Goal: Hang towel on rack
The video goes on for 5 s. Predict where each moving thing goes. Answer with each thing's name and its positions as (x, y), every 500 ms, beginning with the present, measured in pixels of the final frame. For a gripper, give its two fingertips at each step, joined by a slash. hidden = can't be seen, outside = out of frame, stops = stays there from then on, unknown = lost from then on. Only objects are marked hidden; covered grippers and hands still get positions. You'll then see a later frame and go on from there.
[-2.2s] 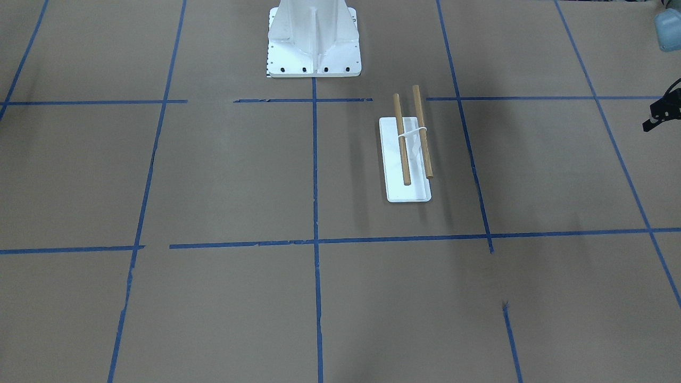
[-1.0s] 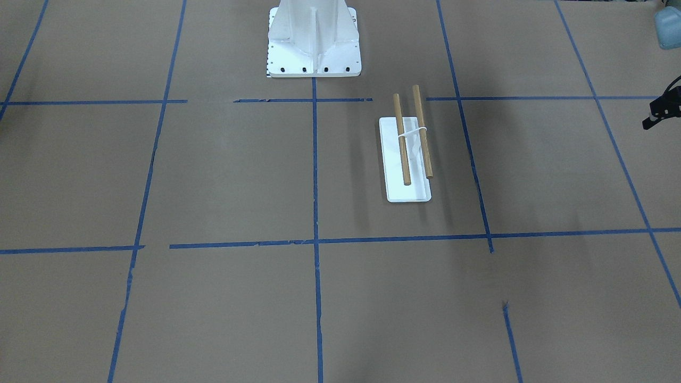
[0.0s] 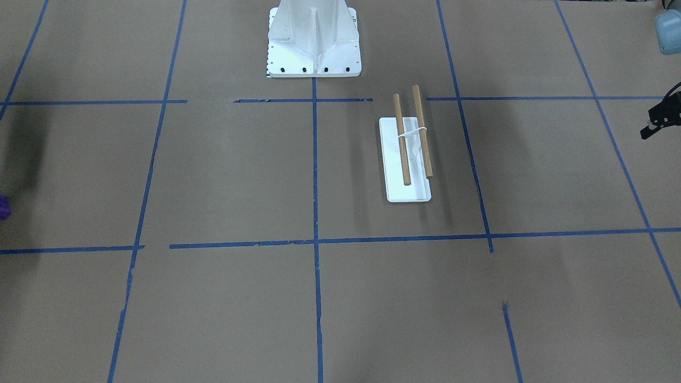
purple towel: (2, 207) (111, 192) (219, 177) (306, 163) (326, 153) (342, 147) (347, 147) (343, 147) (345, 146) (347, 146) (362, 142)
robot's left gripper: outside/(643, 136) (678, 161)/(636, 148) (587, 160)/(556, 150) (457, 144)/(429, 142) (414, 135)/(383, 139) (382, 121)/(352, 129) (364, 115)/(336, 122) (350, 116)/(342, 118) (346, 117)/(345, 118) (348, 116)/(347, 117) (368, 103)/(367, 103)
robot's right gripper: outside (99, 181)/(98, 181) (248, 143)/(248, 143) (319, 111)/(318, 111) (342, 96)/(342, 96) (351, 94)/(350, 95) (352, 94)/(351, 94) (351, 94)/(350, 94) (351, 92)/(347, 93) (354, 79)/(323, 94) (299, 64)/(262, 83)

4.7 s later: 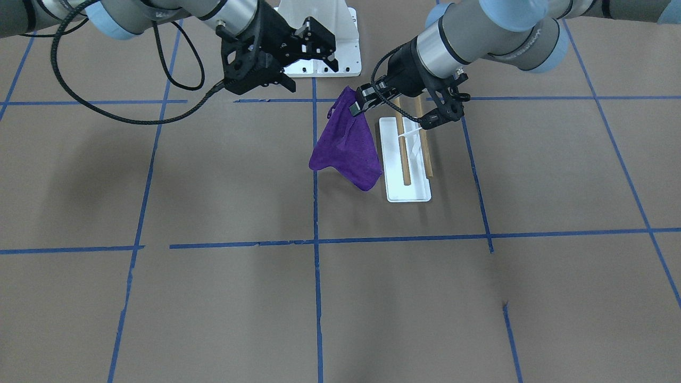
purple towel: (348, 146) (370, 140) (391, 134) (408, 131) (408, 134) stops
robot's left gripper: (352, 114)/(351, 114) (381, 96)/(380, 96) (424, 102)/(423, 101) (454, 112)/(453, 111) (465, 123)/(464, 122) (485, 136)/(458, 117) (553, 165)/(519, 144) (656, 176)/(614, 156) outside outside outside
robot's right gripper: (338, 69)/(300, 88) (285, 66)/(249, 84) (271, 75)/(235, 93) (261, 82)/(225, 99) (257, 82)/(221, 99) (235, 83)/(199, 99) (144, 108)/(109, 121) (27, 147)/outside outside outside outside

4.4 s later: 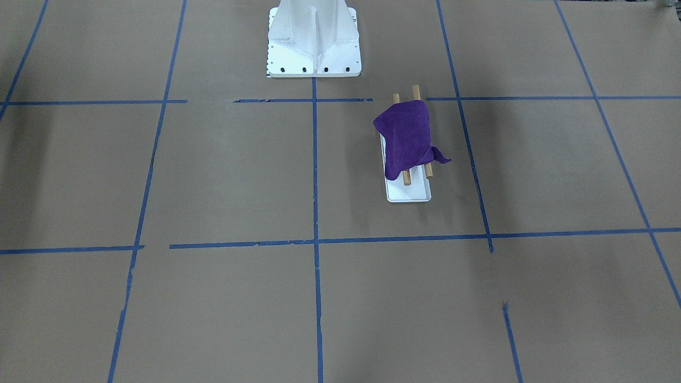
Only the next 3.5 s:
robot's left gripper: outside outside outside outside outside stops

